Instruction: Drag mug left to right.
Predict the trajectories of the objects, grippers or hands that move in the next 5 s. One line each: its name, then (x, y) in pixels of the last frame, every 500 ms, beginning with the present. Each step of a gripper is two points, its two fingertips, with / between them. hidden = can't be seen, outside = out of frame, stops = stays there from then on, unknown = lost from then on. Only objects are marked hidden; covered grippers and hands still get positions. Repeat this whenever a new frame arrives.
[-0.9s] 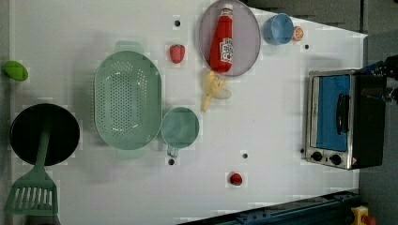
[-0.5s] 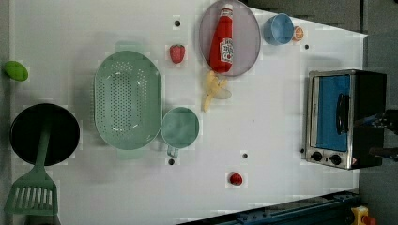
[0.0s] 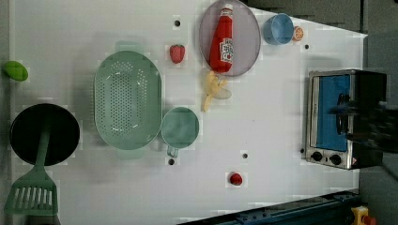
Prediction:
green mug: (179, 129) (179, 129) (179, 129) (179, 129) (180, 130) (182, 131) (191, 133) (209, 129) (222, 127) (236, 126) (249, 125)
black robot gripper: (328, 111)/(346, 137) (231, 133)/(234, 128) (201, 136)/(204, 133) (185, 140)/(190, 137) (182, 141)/(186, 138) (188, 136)/(191, 134) (199, 130)/(203, 129) (216, 127)/(219, 125) (229, 126)/(233, 125) (241, 125)/(245, 124) (254, 124)/(258, 123)

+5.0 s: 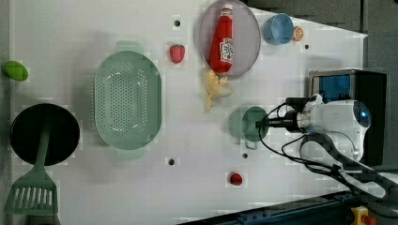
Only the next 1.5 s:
green mug: (250, 125) (261, 127) (266, 127) (266, 127)
black robot gripper: (255, 124)/(259, 123) (265, 127)/(270, 125) (281, 123)/(286, 121) (301, 115)/(307, 112)

